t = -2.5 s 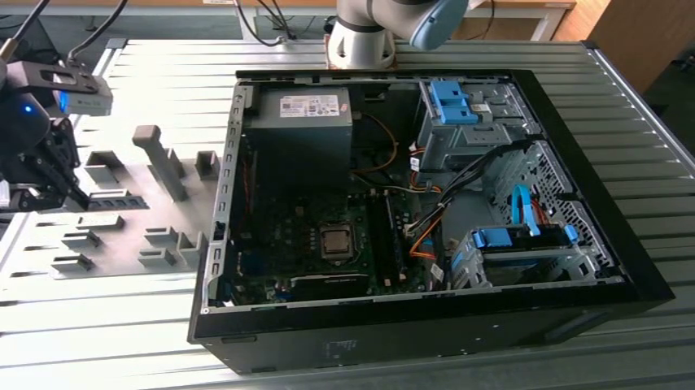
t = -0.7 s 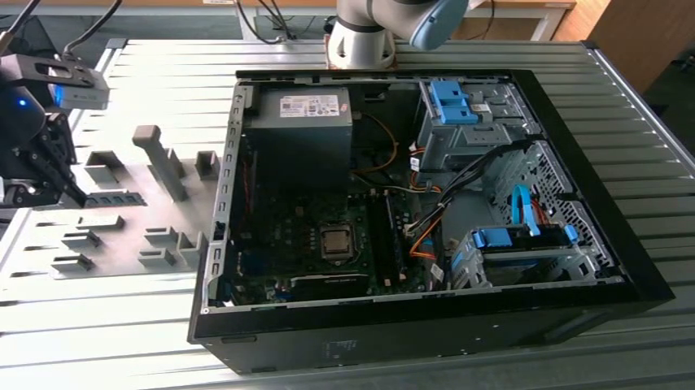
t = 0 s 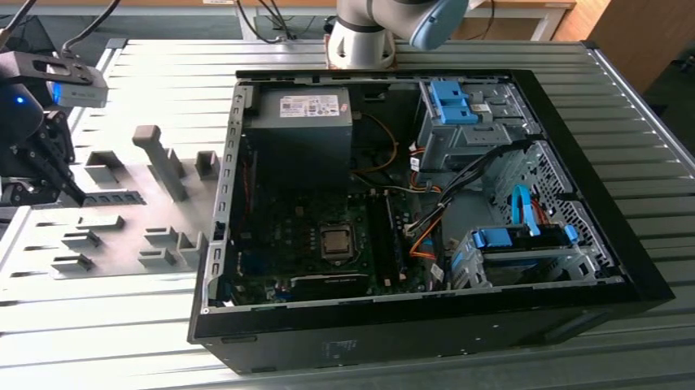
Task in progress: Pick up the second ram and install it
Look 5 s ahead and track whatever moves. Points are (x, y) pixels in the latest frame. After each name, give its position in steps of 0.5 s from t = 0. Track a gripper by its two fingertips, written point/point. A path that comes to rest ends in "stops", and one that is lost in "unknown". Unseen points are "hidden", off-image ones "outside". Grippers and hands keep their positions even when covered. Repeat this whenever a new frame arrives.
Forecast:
RAM stick: (84, 199) (82, 199) (81, 198) (80, 197) (79, 196) (78, 195) (77, 193) (75, 192) (73, 190) stops
gripper: (73, 199)/(72, 201) (72, 197)/(71, 200) (71, 196)/(70, 199) (70, 195)/(69, 198) (69, 194)/(68, 197) (68, 193)/(67, 196) (67, 191)/(66, 194) (65, 190)/(64, 193) (63, 188)/(62, 190) stops

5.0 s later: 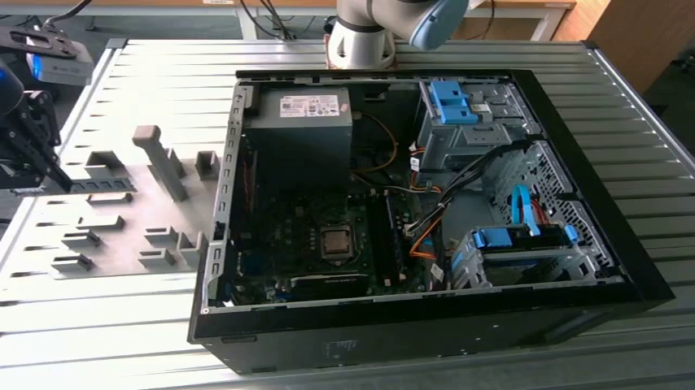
RAM stick: (72, 187) (69, 184) (67, 182) (64, 178) (61, 174) (57, 170) (54, 166) (48, 160) (41, 154) (35, 147) (29, 141)
gripper: (61, 185)/(59, 188) (59, 183)/(58, 186) (56, 180)/(55, 183) (53, 177)/(52, 180) (49, 172)/(48, 175) (45, 168)/(43, 171) (40, 163)/(39, 166) (36, 159)/(34, 161) (31, 153)/(29, 156) (24, 146)/(22, 148) (17, 139)/(16, 141)

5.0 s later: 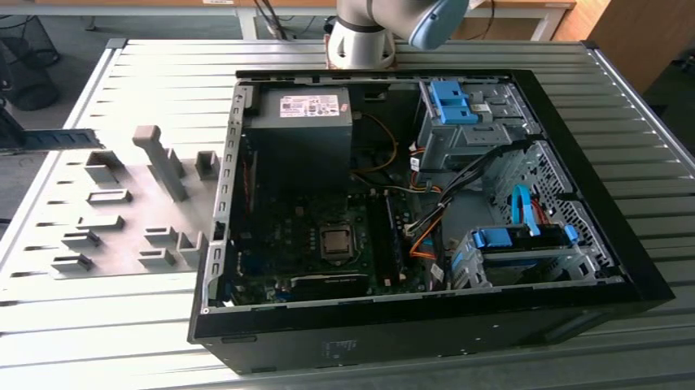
RAM stick: (29, 141) (22, 133) (15, 126) (10, 119) (9, 118) (9, 118) (11, 118) (17, 117) (22, 117) (25, 117) (29, 117)
gripper: (17, 139)/(16, 141) (11, 132)/(9, 135) (5, 126)/(3, 128) outside outside outside outside (6, 116)/(5, 119) (11, 116)/(9, 119) (15, 116)/(13, 119) (19, 116)/(17, 119)

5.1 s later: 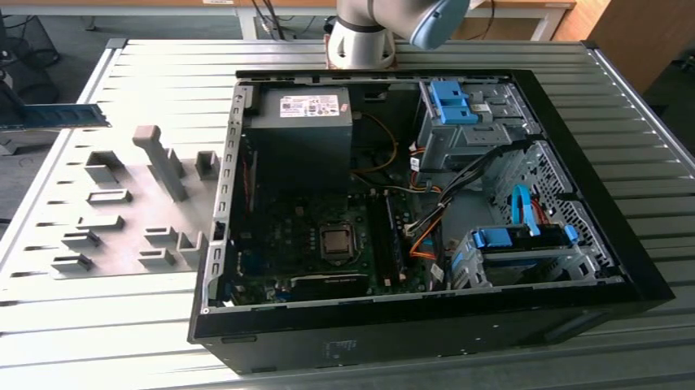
RAM stick: (29, 117) (32, 117) (35, 117) (38, 117) (40, 117) (42, 117) (42, 117) (43, 117) (45, 117) stops
gripper: (20, 116)/(18, 119) (22, 116)/(21, 119) (26, 116)/(24, 119) (29, 116)/(27, 119) (31, 116)/(30, 119) (33, 116)/(32, 119) (35, 116)/(33, 119) (36, 116)/(34, 119) (37, 116)/(36, 119) stops

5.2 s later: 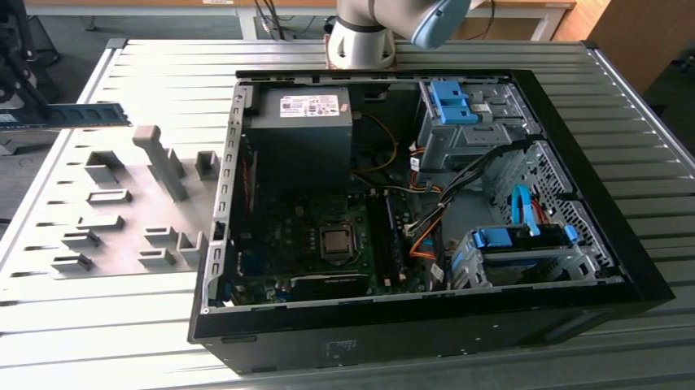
RAM stick: (50, 116) (52, 116) (53, 116) (56, 116) (58, 116) (61, 116) (64, 116) (68, 116) (72, 116) (77, 116) (81, 116)
gripper: (42, 116)/(41, 119) (45, 116)/(43, 119) (46, 116)/(45, 119) (48, 116)/(47, 119) (50, 116)/(49, 119) (52, 116)/(51, 119) (56, 116)/(54, 119) (61, 116)/(60, 119) (65, 116)/(64, 119) (69, 116)/(68, 119) (75, 116)/(73, 119)

